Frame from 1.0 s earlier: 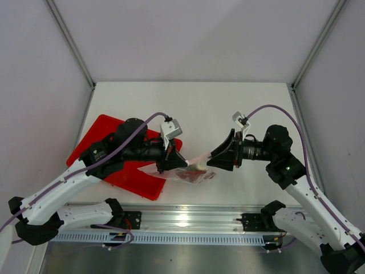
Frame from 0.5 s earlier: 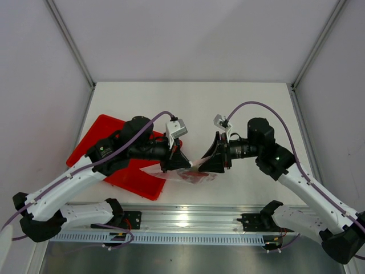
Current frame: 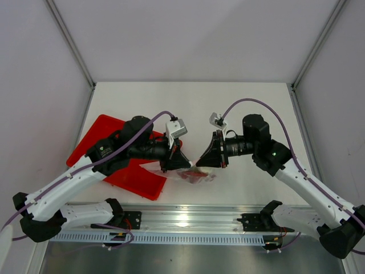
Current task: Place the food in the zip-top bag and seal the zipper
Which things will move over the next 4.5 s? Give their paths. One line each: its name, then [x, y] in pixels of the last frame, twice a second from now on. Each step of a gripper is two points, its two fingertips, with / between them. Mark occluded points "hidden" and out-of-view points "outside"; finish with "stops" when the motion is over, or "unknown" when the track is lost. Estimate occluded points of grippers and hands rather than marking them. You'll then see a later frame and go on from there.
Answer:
clear zip-top bag: [184, 172] [188, 167] [197, 161] [204, 157] [204, 156] [208, 145] [221, 128] [231, 125] [237, 127] [237, 127]
red toy lobster: [196, 174] [197, 170] [207, 164] [214, 161] [212, 161] [214, 152] [221, 138] [230, 134] [236, 134] [236, 134]
dark green toy food: hidden hidden hidden [191, 163] [190, 163] [192, 153] [199, 139] [207, 135] [214, 131] [214, 131]
light green toy vegetable: [201, 170] [200, 164] [201, 161] [202, 159] [201, 158] [203, 153] [209, 148] [215, 147] [221, 144] [221, 144]
robot's left gripper: [190, 165]/[190, 165] [190, 161]/[190, 161] [187, 159]/[187, 159] [181, 160]/[181, 160] [172, 163]/[172, 163] [165, 147]/[180, 163] [152, 147]/[167, 163] [155, 160]/[168, 174] [158, 161]/[170, 174] [163, 152]/[178, 158]
robot's right gripper: [196, 163]/[196, 163] [202, 155]/[202, 155] [220, 143]/[220, 143] [226, 144]/[226, 144] [226, 146]/[226, 146] [227, 134]/[227, 134] [250, 114]/[250, 114] [265, 115]/[265, 115] [263, 95]/[279, 105] [223, 137]/[243, 139]

